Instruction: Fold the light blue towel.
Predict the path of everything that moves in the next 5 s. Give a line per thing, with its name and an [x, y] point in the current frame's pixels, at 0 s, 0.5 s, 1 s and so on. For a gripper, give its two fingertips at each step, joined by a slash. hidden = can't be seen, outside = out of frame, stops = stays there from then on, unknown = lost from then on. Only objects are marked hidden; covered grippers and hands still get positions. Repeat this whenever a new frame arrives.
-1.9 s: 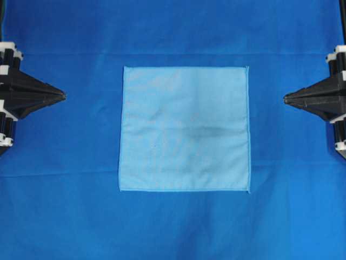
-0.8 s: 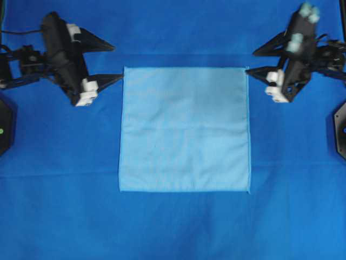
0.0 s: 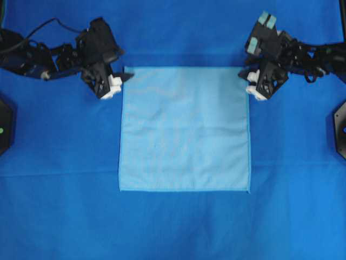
light blue towel: [185, 129] [184, 127] [184, 126] [184, 130] [184, 143] [184, 155] stops
robot's left gripper: [127, 47]/[138, 75] [132, 70]/[133, 74] [131, 65]/[132, 69] [131, 67]/[132, 71] [131, 112]/[131, 117] [128, 162]/[127, 167] [134, 179]/[133, 184] [139, 168]/[131, 195] [139, 137]/[134, 165] [137, 119]/[134, 145] [129, 121]/[128, 133]
robot's right gripper: [236, 79]/[247, 56] [239, 71]/[243, 63] [240, 68]/[244, 60] [242, 69]/[247, 60] [241, 113]/[244, 104] [241, 167]/[243, 157] [239, 181]/[240, 171] [236, 193]/[239, 163] [231, 164]/[236, 135] [230, 141]/[239, 114] [235, 134]/[242, 114]

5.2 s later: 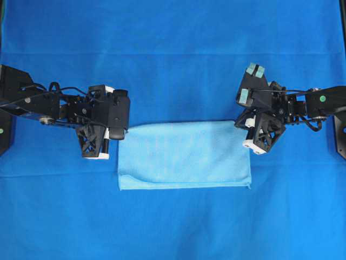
light blue towel: [184, 155] [185, 150] [192, 115] [200, 111] [208, 107] [212, 106] [236, 110] [237, 118] [222, 119] [210, 120] [200, 120]
robot's left gripper: [129, 127]/[128, 131] [130, 122]/[129, 127] [131, 108]/[130, 114] [137, 120]/[136, 126] [183, 165]/[182, 171] [214, 172]/[212, 178] [254, 180]/[252, 186] [231, 179]/[230, 185] [190, 178]/[189, 183] [192, 176]/[190, 185] [178, 165]/[172, 201]
robot's right gripper: [237, 129]/[240, 120] [242, 123]/[246, 113] [259, 106]/[263, 96] [257, 96]/[261, 85] [239, 41]/[245, 31] [211, 28]/[216, 18] [247, 33]/[253, 23] [241, 47]/[246, 37] [196, 51]/[200, 42] [191, 54]/[194, 43] [189, 61]/[201, 32]

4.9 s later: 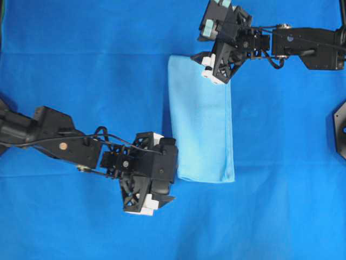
light blue towel: [200, 120] [200, 120] [200, 120] [200, 120] [200, 120] [200, 120] [200, 116] [200, 115] [198, 109] [197, 118] [196, 135]
robot's left gripper: [183, 167]/[177, 203] [151, 151]/[145, 188] [131, 120]/[125, 159] [132, 110]/[127, 150] [152, 63]/[158, 99] [168, 48]/[178, 76] [171, 54]/[177, 67] [173, 60]/[175, 63] [174, 49]/[175, 53] [176, 68]/[177, 73] [172, 125]/[172, 130]
robot's right gripper: [189, 61]/[200, 32] [209, 61]/[222, 30] [257, 109]/[262, 74] [260, 110]/[266, 77] [241, 73]/[255, 44] [220, 71]/[233, 46] [223, 66]/[230, 53] [224, 64]/[228, 55] [226, 55]/[231, 46] [226, 65]/[231, 54] [232, 126]/[235, 115]

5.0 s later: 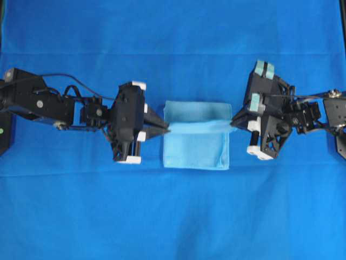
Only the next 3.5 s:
robot's left gripper: [172, 127]/[171, 132] [168, 151]/[167, 156] [169, 149]/[168, 159] [170, 136]/[165, 167] [135, 130]/[127, 167] [73, 110]/[64, 149] [52, 99]/[47, 134] [52, 99]/[47, 134]
robot's right gripper: [232, 127]/[235, 116] [228, 150]/[230, 139] [221, 164]/[226, 133] [221, 172]/[225, 138] [250, 163]/[252, 126] [296, 135]/[296, 95] [301, 133]/[301, 96] [300, 134]/[300, 97]

